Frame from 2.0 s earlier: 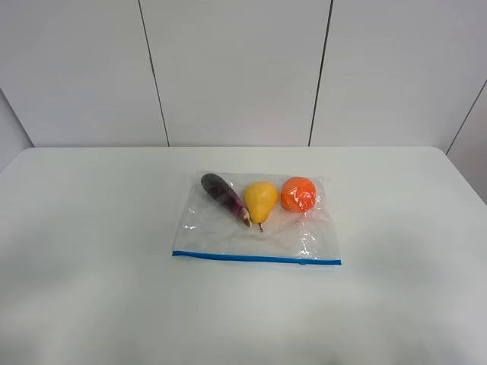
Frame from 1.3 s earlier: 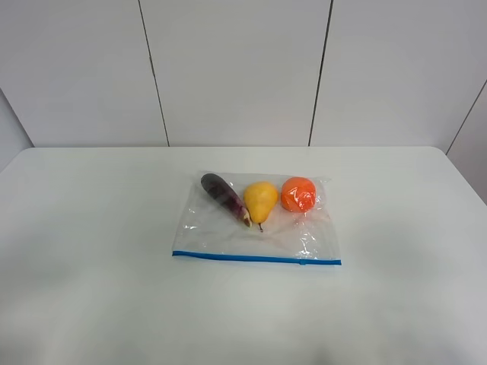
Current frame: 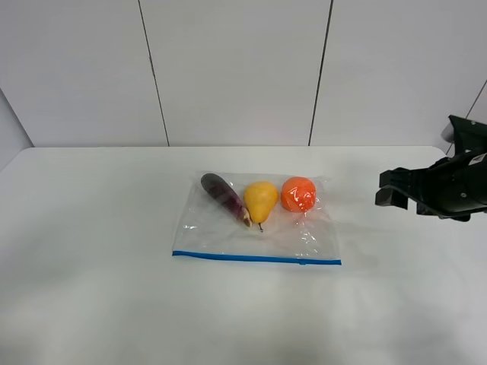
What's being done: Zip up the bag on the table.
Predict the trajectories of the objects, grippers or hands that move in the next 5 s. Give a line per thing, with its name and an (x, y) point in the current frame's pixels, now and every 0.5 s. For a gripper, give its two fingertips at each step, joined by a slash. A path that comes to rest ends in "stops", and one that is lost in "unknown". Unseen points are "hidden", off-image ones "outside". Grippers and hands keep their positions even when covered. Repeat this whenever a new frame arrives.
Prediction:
clear zip bag with blue zipper: (257, 219) (257, 219) (257, 219) (257, 219) (254, 219) (253, 214) (255, 200) (257, 189) stops
purple eggplant: (224, 198) (224, 198) (224, 198) (225, 197) (225, 196) (224, 194) (228, 187) (235, 181) stops
yellow pear: (260, 201) (260, 201) (260, 201) (260, 201) (260, 201) (260, 198) (264, 190) (270, 186) stops
right gripper: (376, 200)/(380, 198) (345, 231)/(372, 238) (326, 244)/(356, 253) (314, 252)/(338, 260) (314, 256)/(321, 259) (314, 247)/(317, 249) (315, 225)/(317, 227) (316, 210)/(318, 212) stops

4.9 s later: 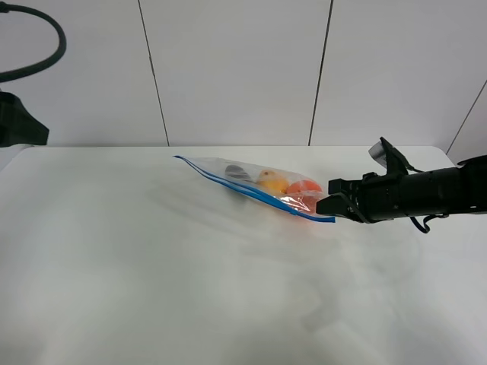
orange fruit: (304, 197) (304, 197) (304, 197) (304, 197) (304, 198) (301, 199) (299, 202) (299, 205) stops
left gripper: (46, 141)/(48, 132) (154, 181)/(159, 170) (232, 224)/(210, 183) (268, 238)/(242, 192) (282, 233)/(261, 195) (295, 230)/(275, 195) (300, 230)/(280, 195) (300, 226)/(284, 198) (297, 221)/(288, 204) (295, 215)/(291, 207) (294, 211)/(293, 208)

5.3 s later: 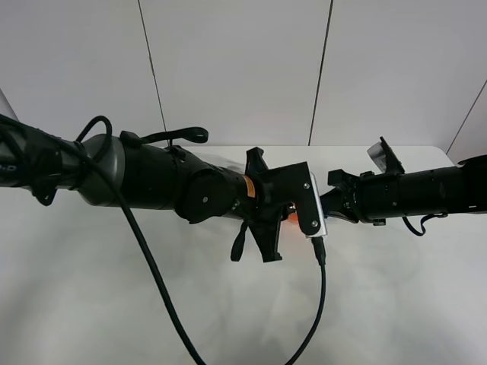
clear zip bag with blue zipper: (253, 186) (250, 191) (248, 190) (248, 190) (249, 189) (245, 187) (240, 187) (243, 189) (243, 192) stops
purple eggplant: hidden (237, 182) hidden hidden (237, 182) (232, 179) (225, 177) stops
yellow pear: hidden (272, 190) hidden hidden (269, 187) (265, 185) (257, 183) stops
orange fruit: (301, 206) (300, 203) (300, 202) (301, 200) (301, 197) (296, 194) (288, 193) stops
left gripper: (294, 211)/(293, 208) (288, 217)/(288, 213) (269, 213)/(269, 210) (234, 203)/(234, 200) (200, 191)/(200, 188) (176, 183)/(175, 180) (167, 182)/(165, 176) (167, 188)/(160, 170) (126, 200)/(141, 186) (74, 192)/(87, 172) (62, 185)/(75, 163)
right gripper: (311, 203)/(314, 205) (308, 206)/(311, 208) (307, 207)/(310, 209) (309, 207)/(311, 210) (310, 207)/(312, 210) (309, 207)/(311, 210) (309, 208)/(310, 210) (314, 209)/(316, 212) (315, 214)/(317, 216) stops

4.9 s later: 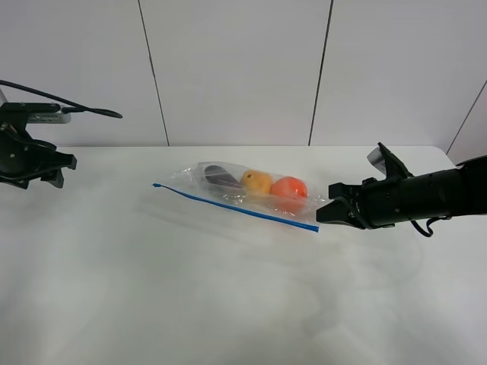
right gripper: (317, 215)/(318, 217) (319, 215)/(321, 217) (323, 214)/(324, 217) (325, 214)/(326, 216) (325, 214)/(327, 216) (328, 213)/(330, 215) stops

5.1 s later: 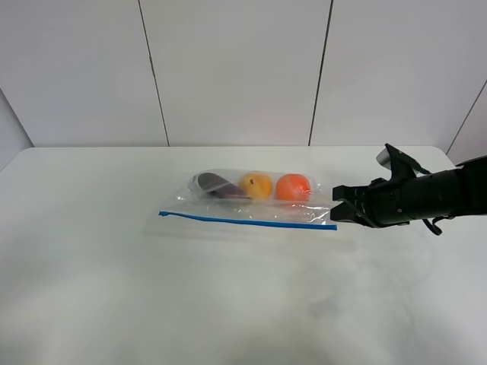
clear zip bag with blue zipper: (250, 201) (249, 208) (249, 216) (249, 224) stops
purple eggplant: (221, 187) (220, 191) (220, 196) (220, 201) stops
yellow pear: (256, 187) (255, 190) (254, 194) stops
right gripper: (330, 214)/(332, 216) (339, 205)/(343, 209) (350, 195)/(356, 201) (361, 186)/(370, 193) (375, 194)/(382, 197) (390, 202)/(395, 201) (411, 191)/(415, 190) (436, 176)/(439, 175) outside outside outside

